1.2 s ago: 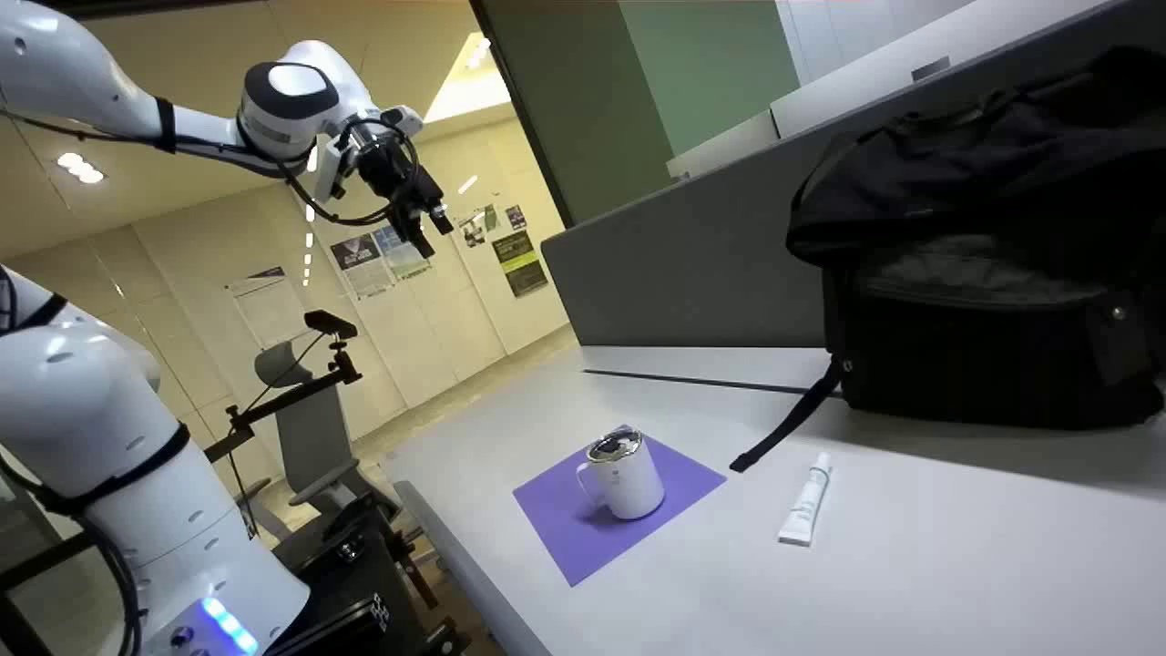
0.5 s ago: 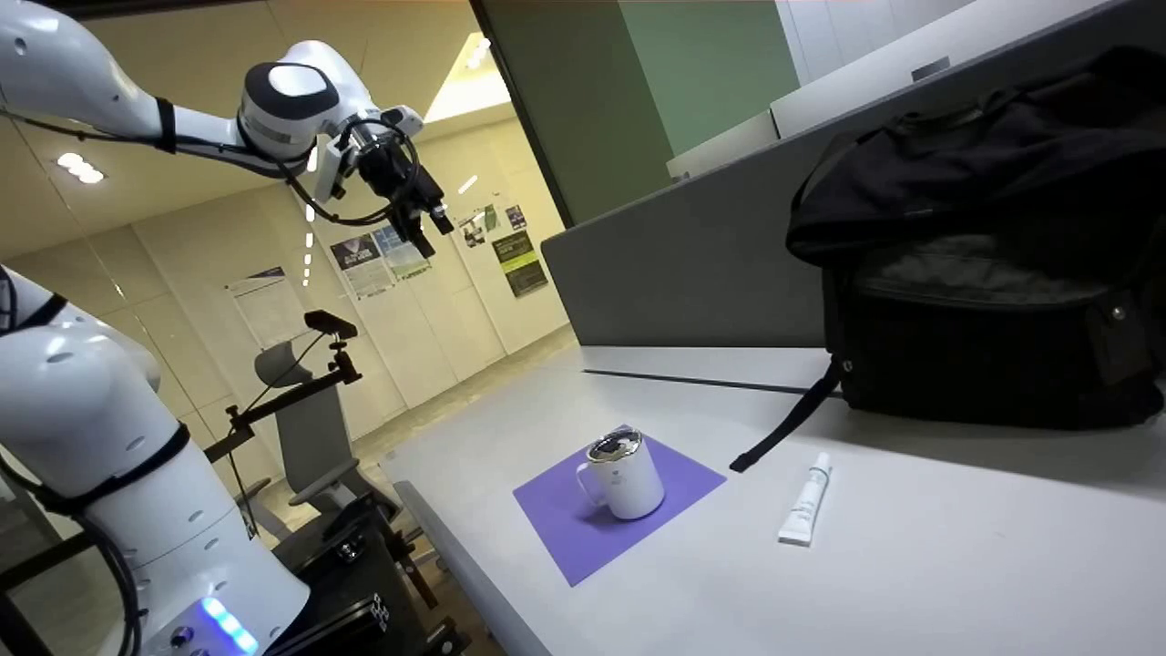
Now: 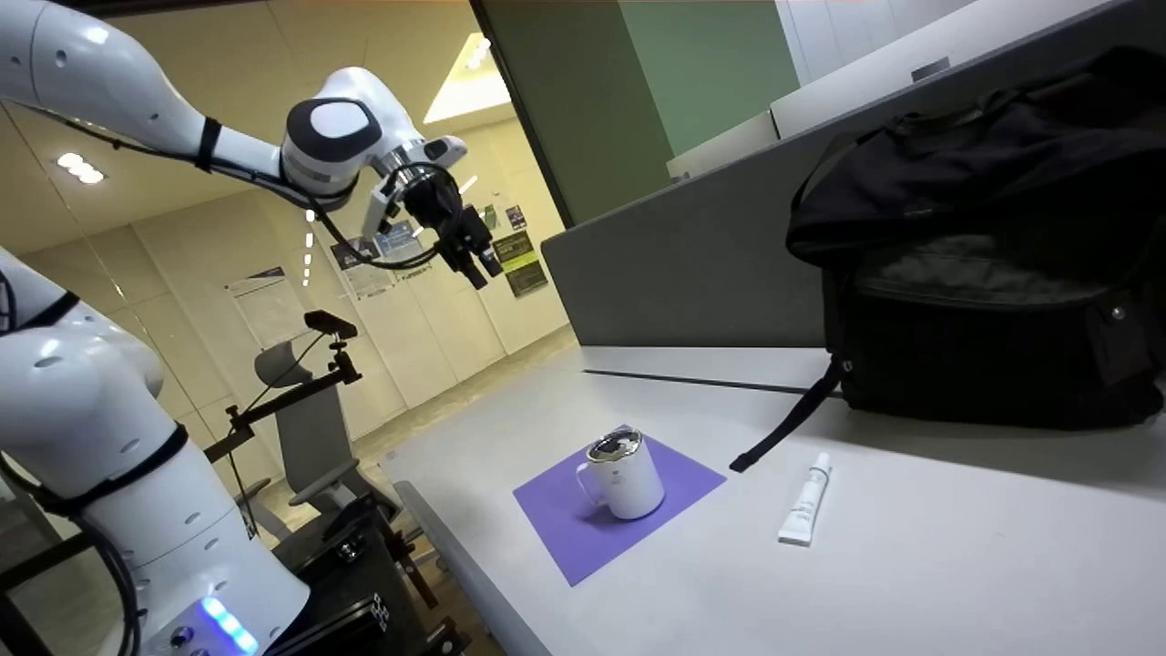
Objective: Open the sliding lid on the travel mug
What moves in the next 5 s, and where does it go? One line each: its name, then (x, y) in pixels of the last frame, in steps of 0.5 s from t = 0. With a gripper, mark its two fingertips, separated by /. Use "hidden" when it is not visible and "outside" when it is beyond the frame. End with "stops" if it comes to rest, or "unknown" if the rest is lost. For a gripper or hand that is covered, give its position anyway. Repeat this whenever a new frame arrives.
black robot gripper: (481, 286)/(497, 273) (545, 346)/(553, 339) (565, 376)/(572, 371) (570, 384)/(577, 378) (581, 410)/(588, 405) (593, 432)/(600, 428) (603, 444)/(610, 440) (609, 446)/(615, 442) (612, 441)/(618, 437) (607, 381)/(614, 377) (595, 365)/(611, 361)

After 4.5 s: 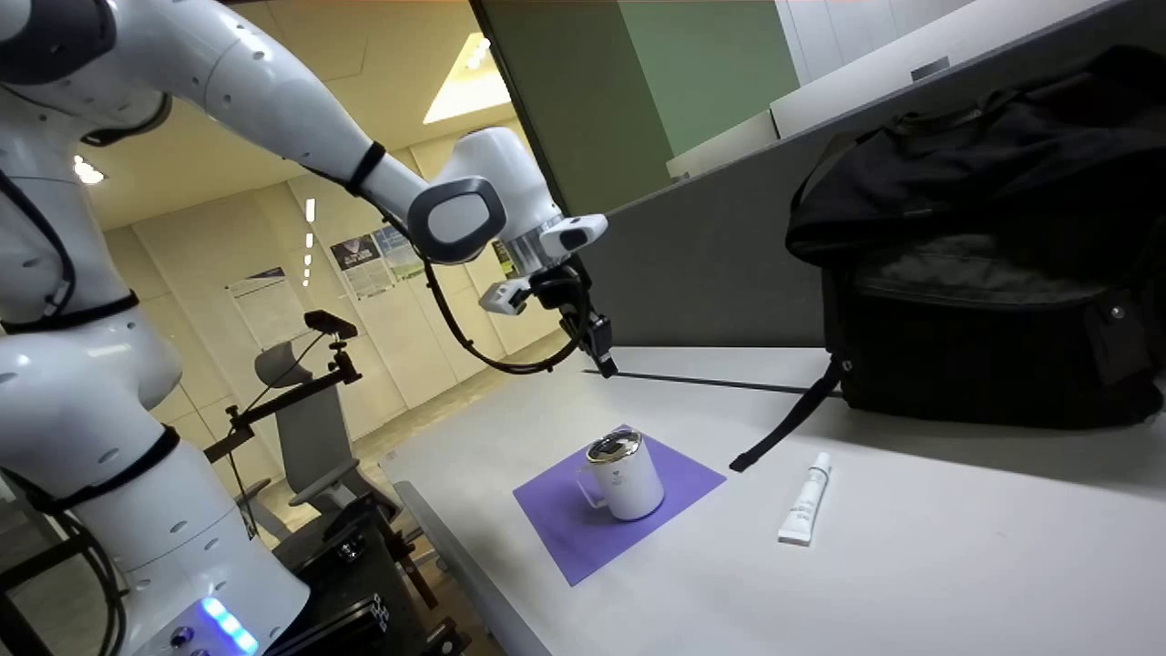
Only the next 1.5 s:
black robot gripper: (607, 377)/(614, 374) (594, 364)/(611, 361) (582, 351)/(609, 348) (574, 343)/(607, 339)

